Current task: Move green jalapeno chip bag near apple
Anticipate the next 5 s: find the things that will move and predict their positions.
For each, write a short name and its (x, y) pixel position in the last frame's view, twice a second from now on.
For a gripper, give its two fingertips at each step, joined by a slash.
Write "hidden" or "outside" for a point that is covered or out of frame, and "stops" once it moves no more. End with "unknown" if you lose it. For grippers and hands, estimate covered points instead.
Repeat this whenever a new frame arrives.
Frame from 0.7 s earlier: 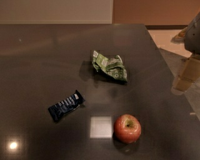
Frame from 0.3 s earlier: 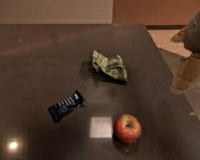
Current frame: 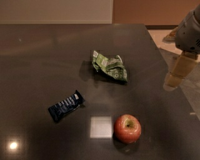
green jalapeno chip bag: (110, 67) (110, 67) (110, 67) (110, 67) (110, 67) (110, 68) (110, 69) (114, 69) (119, 69) (123, 71) (126, 78)
robot gripper: (163, 41)/(168, 88) (149, 42)/(153, 83) (138, 45)/(141, 81) (129, 48)/(130, 80) (120, 51)/(119, 79) (117, 55)/(116, 76) (113, 60)/(112, 73) (117, 60)/(118, 70) (122, 61)/(123, 67) (126, 64)/(127, 68) (129, 70)/(130, 75)

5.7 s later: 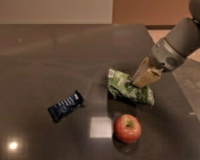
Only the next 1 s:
green jalapeno chip bag: (130, 88) (132, 92) (136, 96)
robot gripper: (132, 80)/(134, 84) (133, 80)/(136, 91) (135, 73)/(140, 104)

